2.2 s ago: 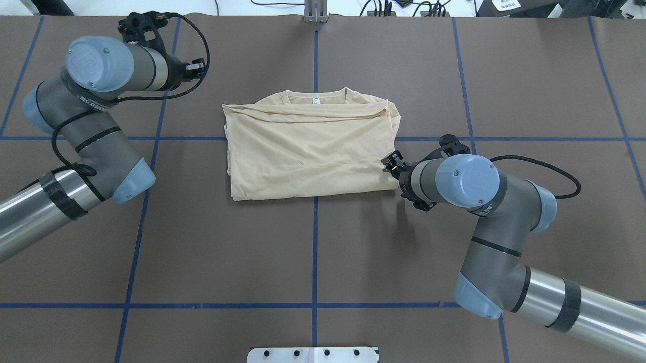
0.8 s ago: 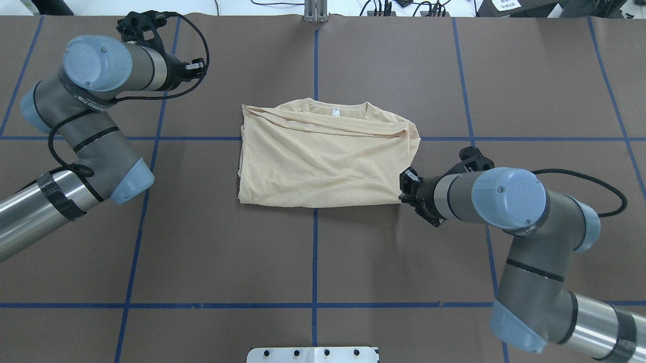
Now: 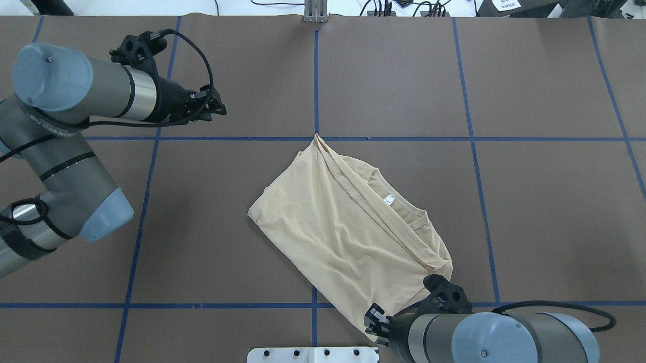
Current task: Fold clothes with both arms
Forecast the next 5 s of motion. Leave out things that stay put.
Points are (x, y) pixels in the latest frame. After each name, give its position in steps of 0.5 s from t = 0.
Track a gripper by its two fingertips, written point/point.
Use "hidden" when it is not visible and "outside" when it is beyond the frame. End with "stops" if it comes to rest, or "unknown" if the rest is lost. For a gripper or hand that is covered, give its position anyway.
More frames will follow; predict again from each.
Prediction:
cream T-shirt: (351, 233) (351, 233) (351, 233) (351, 233) (351, 233) (351, 232) (350, 231) (324, 216) (308, 197) (295, 176) (294, 174)
robot's left gripper: (212, 117)/(225, 111) (227, 182)/(247, 173) (248, 218)/(270, 211) (250, 215)/(270, 210) (247, 212)/(266, 206) (248, 214)/(266, 208) (254, 208)/(256, 207) (238, 166)/(240, 166) (242, 117)/(243, 117) (245, 97)/(249, 96) (224, 103)/(241, 100)
robot's right gripper: (371, 328)/(379, 336) (369, 284)/(399, 317) (384, 209)/(411, 244) (385, 200)/(411, 235) (384, 192)/(410, 227) (390, 183)/(415, 218) (390, 183)/(416, 217) (392, 181)/(417, 216) (395, 175)/(420, 210) (380, 173)/(406, 207) (343, 214)/(369, 245)

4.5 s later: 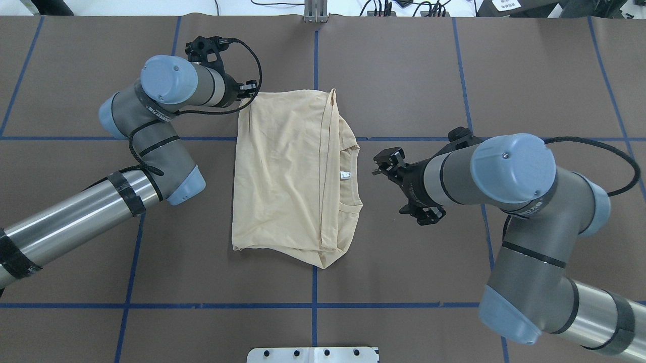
cream T-shirt: (294, 174) (294, 174) (294, 174) (294, 174) (294, 174) (294, 174) (295, 173) (301, 180) (304, 187) stops
robot's left gripper: (243, 96)/(251, 95) (223, 104)/(240, 101) (218, 107)/(235, 103) (218, 106)/(235, 103) (217, 107)/(235, 103) (217, 106)/(235, 103) (215, 108)/(233, 104) (214, 146)/(231, 137) (234, 233)/(249, 219) (243, 261)/(258, 248) (248, 270)/(260, 260)
robot's right gripper: (377, 173)/(402, 208) (341, 219)/(367, 249) (332, 233)/(352, 265) (328, 229)/(345, 260) (328, 230)/(344, 260) (332, 240)/(337, 250) (337, 243)/(338, 244) (348, 249)/(349, 251) (350, 258)/(351, 260) stops

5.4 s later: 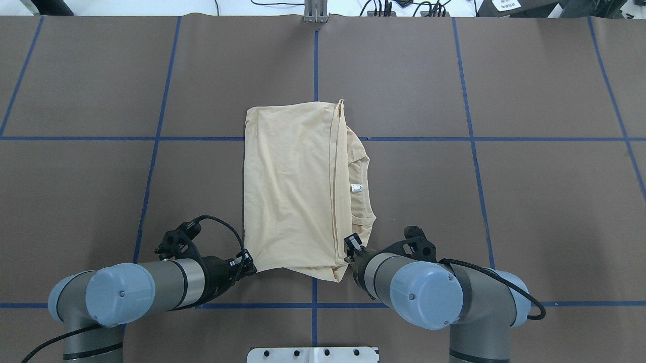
cream T-shirt: (305, 189) (305, 194) (304, 202) (308, 206) (308, 192) (308, 179) (306, 172) (305, 168) (302, 160) (300, 154) (300, 154)
robot's left gripper: (253, 269)/(255, 267) (252, 277)/(252, 277) (255, 287)/(256, 286) (253, 285)/(253, 285) (246, 233)/(247, 233) (251, 182)/(252, 181) (248, 152)/(249, 151) (249, 139)/(249, 138) (246, 120)/(248, 118) (234, 93)/(247, 75) (225, 92)/(247, 65)
robot's right gripper: (350, 259)/(351, 261) (351, 259)/(352, 261) (356, 269)/(357, 271) (365, 274)/(366, 276) (363, 228)/(364, 230) (362, 175)/(363, 177) (349, 147)/(350, 149) (344, 135)/(345, 137) (339, 114)/(340, 117) (332, 68)/(344, 91) (341, 63)/(360, 93)

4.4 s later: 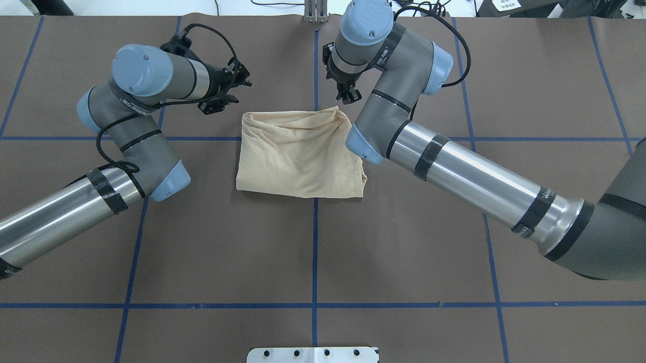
robot's left gripper: (237, 97)/(248, 82) (227, 91)/(249, 64) (187, 103)/(216, 85) (87, 107)/(119, 107) outside outside outside outside stops
robot's right gripper: (332, 78)/(340, 96) (336, 59)/(354, 90) (387, 72)/(414, 98) (489, 84)/(528, 95) (607, 114)/outside outside outside outside outside outside outside

